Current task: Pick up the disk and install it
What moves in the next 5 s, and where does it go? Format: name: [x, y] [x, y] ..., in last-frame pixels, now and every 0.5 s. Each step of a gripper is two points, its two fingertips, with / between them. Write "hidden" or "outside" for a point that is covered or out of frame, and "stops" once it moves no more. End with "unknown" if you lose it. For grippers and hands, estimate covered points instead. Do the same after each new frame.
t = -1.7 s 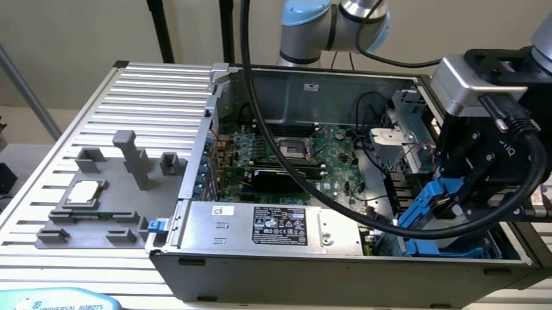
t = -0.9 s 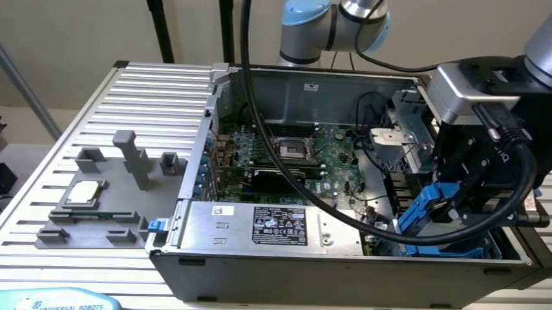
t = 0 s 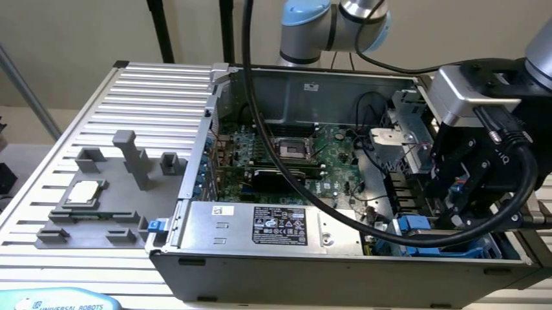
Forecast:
gripper: [432, 197]/[446, 225] [436, 197]/[449, 225] [442, 196]/[456, 224] [443, 199]/[454, 221] [446, 205]/[451, 215] [447, 207]/[450, 214] [447, 207]/[450, 214] [446, 206]/[450, 213] [447, 203]/[450, 210] [451, 199]/[455, 205] [458, 194]/[461, 200]

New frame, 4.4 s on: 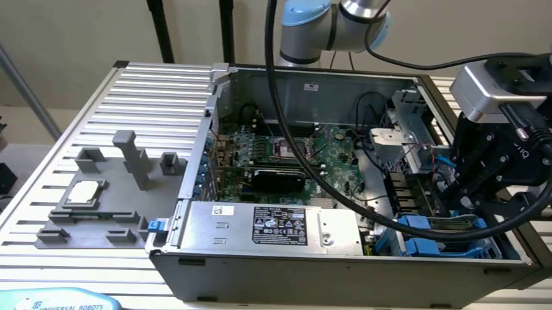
gripper: [450, 199]/[454, 206] [456, 195]/[460, 201] [464, 190]/[467, 196] [475, 187]/[479, 194] [472, 191]/[475, 197] [466, 192]/[469, 198] [454, 187]/[461, 200] [443, 184]/[453, 203] [443, 189]/[453, 209] [449, 197]/[460, 219] [462, 202]/[473, 224]

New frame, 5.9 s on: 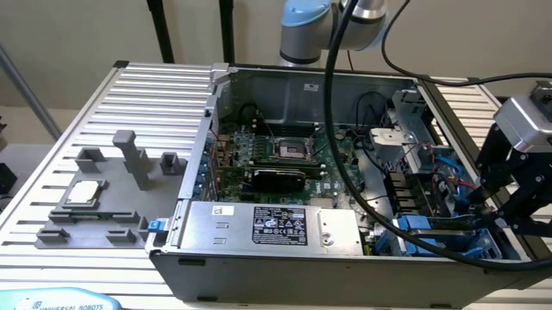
gripper: [474, 203]/[486, 225] [473, 204]/[485, 226] [471, 203]/[484, 225] [471, 203]/[483, 224] [473, 206]/[482, 221] [475, 207]/[483, 221] [477, 211]/[481, 218] [473, 212]/[476, 217] [463, 212]/[466, 217] [455, 213]/[458, 218] [459, 217]/[462, 223]

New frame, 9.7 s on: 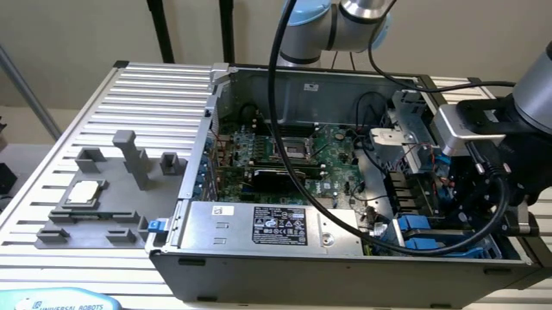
gripper: [453, 215]/[455, 220] [452, 214]/[454, 219] [452, 214]/[454, 219] [451, 215]/[454, 219] [452, 215]/[454, 220] [451, 216]/[453, 221] [451, 217]/[453, 221] [451, 214]/[454, 222] [456, 207]/[460, 218] [465, 197]/[470, 208] [471, 190]/[477, 201]

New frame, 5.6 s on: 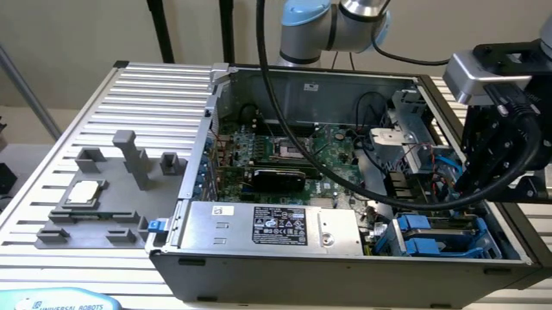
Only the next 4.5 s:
gripper: [463, 190]/[468, 201] [460, 193]/[465, 204] [458, 197]/[463, 208] [456, 201]/[461, 211] [455, 203]/[459, 210] [451, 205]/[453, 209] [448, 206]/[450, 211] [448, 209]/[450, 214] [445, 212]/[447, 216] [445, 212]/[447, 217]

